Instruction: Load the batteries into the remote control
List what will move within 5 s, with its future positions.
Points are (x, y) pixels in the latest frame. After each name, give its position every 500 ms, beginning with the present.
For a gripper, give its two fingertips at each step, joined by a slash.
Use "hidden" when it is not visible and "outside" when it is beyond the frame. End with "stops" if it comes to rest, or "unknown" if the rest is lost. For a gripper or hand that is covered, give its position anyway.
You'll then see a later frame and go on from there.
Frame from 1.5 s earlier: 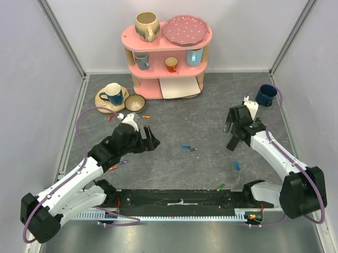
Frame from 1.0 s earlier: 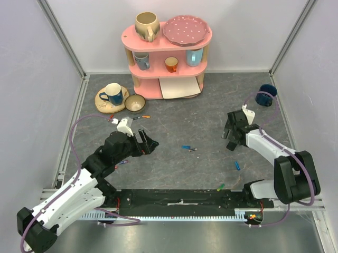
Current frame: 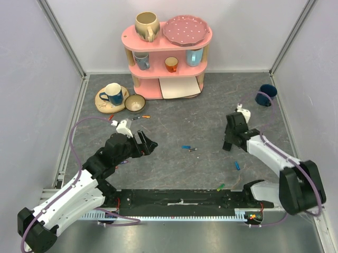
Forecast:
black remote control: (230, 136) (207, 140) (184, 145) (170, 148) (170, 148) (170, 148) (170, 148) (170, 148) (169, 148) (164, 142) (159, 136)
black battery cover: (228, 145) (206, 150) (184, 154) (171, 157) (171, 157) (171, 157) (171, 157) (171, 157) (169, 157) (165, 152) (161, 148)
robot's left gripper: (143, 146)/(156, 144) (131, 143)/(144, 139) (128, 144)/(140, 140) (129, 147)/(143, 142) (138, 149)/(154, 145) (159, 143)/(176, 142) (162, 144)/(176, 144) (162, 144)/(174, 144) (165, 144)/(172, 144) (167, 137)/(174, 136) (159, 129)/(162, 129)
robot's right gripper: (226, 137)/(232, 139) (178, 143)/(185, 142) (169, 147)/(175, 146) (162, 149)/(177, 148) (186, 135)/(203, 134) (199, 139)/(218, 137) (201, 140)/(219, 138) (202, 140)/(220, 139) (202, 141)/(221, 139) (201, 135)/(219, 133) (187, 132)/(201, 129)

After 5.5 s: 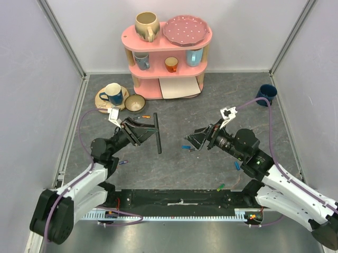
black remote control: (157, 133) (159, 133) (157, 132) (157, 131) (157, 131) (156, 131) (156, 131) (161, 134) (176, 127) (175, 130) (174, 132)
robot's left gripper: (158, 126)/(158, 128) (159, 126)/(158, 128) (158, 125)/(158, 127) (158, 124)/(157, 126) (158, 124)/(157, 126) (157, 124)/(156, 126) (157, 124)/(156, 126) (158, 122)/(158, 125) (154, 122)/(158, 122) (165, 126)/(173, 125) (171, 128)/(178, 128)
robot's right gripper: (184, 136)/(194, 131) (171, 143)/(179, 136) (162, 146)/(168, 138) (156, 147)/(163, 140) (155, 146)/(158, 139) (155, 147)/(157, 142) (155, 147)/(156, 144) (161, 151)/(164, 146) (180, 139)/(186, 134) (179, 143)/(186, 138) (178, 144)/(184, 140)

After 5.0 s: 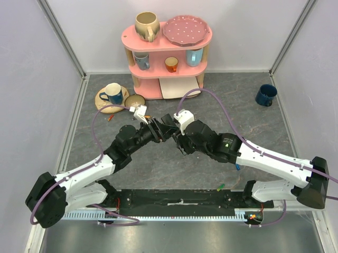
black remote control: (174, 132) (173, 131) (172, 131) (169, 131) (163, 136) (163, 136) (162, 135) stops
black battery cover: hidden hidden hidden (175, 142) (170, 147) (170, 147) (169, 145) stops
robot's left gripper: (172, 128)/(178, 128) (176, 127)/(178, 127) (176, 127)/(178, 127) (170, 127)/(171, 127) (167, 132)/(168, 132) (167, 131)/(167, 131) (166, 130)/(167, 130) (164, 128)/(165, 129) stops
robot's right gripper: (178, 145)/(184, 140) (176, 144)/(182, 139) (172, 146)/(185, 137) (187, 136)/(204, 131) (177, 147)/(186, 148) (171, 144)/(179, 145) (168, 141)/(174, 142) (167, 140)/(172, 141) (167, 139)/(171, 140) stops

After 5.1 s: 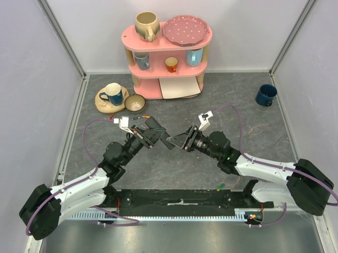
black remote control: (160, 133) (161, 134) (164, 136) (169, 138) stops
black battery cover: (168, 143) (168, 145) (171, 147) (175, 149) (178, 150) hidden hidden hidden hidden hidden hidden
robot's left gripper: (164, 128)/(165, 128) (164, 129)/(165, 129) (166, 131)/(167, 131) (174, 135)/(174, 134) stops
robot's right gripper: (167, 139)/(170, 140) (166, 140)/(172, 142) (174, 135)/(185, 134) (181, 146)/(195, 138) (173, 155)/(186, 144) (173, 153)/(186, 143) (173, 154)/(185, 144) (172, 154)/(183, 145) (172, 154)/(182, 146) (175, 152)/(181, 146) (175, 152)/(181, 147)

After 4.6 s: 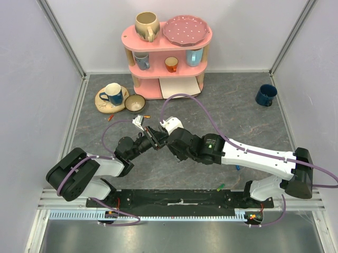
black remote control: (171, 140) (170, 139) (170, 139) (169, 138) (168, 138) (168, 138) (166, 138) (163, 139) (157, 149) (157, 152) (157, 154)
robot's left gripper: (175, 135)/(175, 135) (175, 135)/(175, 135) (175, 135)/(175, 134) (174, 134)/(174, 134) (172, 133)/(172, 132) (172, 133)/(172, 132) (171, 132)/(171, 132) (167, 135)/(167, 134) (162, 145)/(162, 145) (161, 149)/(161, 149) (161, 151)/(162, 150)
robot's right gripper: (175, 152)/(181, 147) (175, 152)/(181, 147) (175, 153)/(181, 147) (174, 152)/(180, 147) (174, 153)/(181, 147) (175, 152)/(181, 147) (175, 150)/(181, 145) (200, 132)/(207, 130) (209, 143)/(216, 141) (208, 144)/(216, 143) (206, 141)/(218, 139)

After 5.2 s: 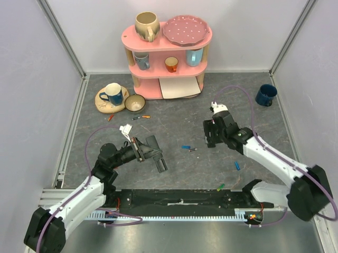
robot's right gripper: (205, 138)/(217, 135) (194, 148)/(209, 143) (191, 144)/(206, 142) (191, 145)/(206, 141) (192, 146)/(206, 142) (189, 151)/(202, 146) (189, 151)/(201, 147) (189, 152)/(200, 148) (187, 150)/(197, 147) stops

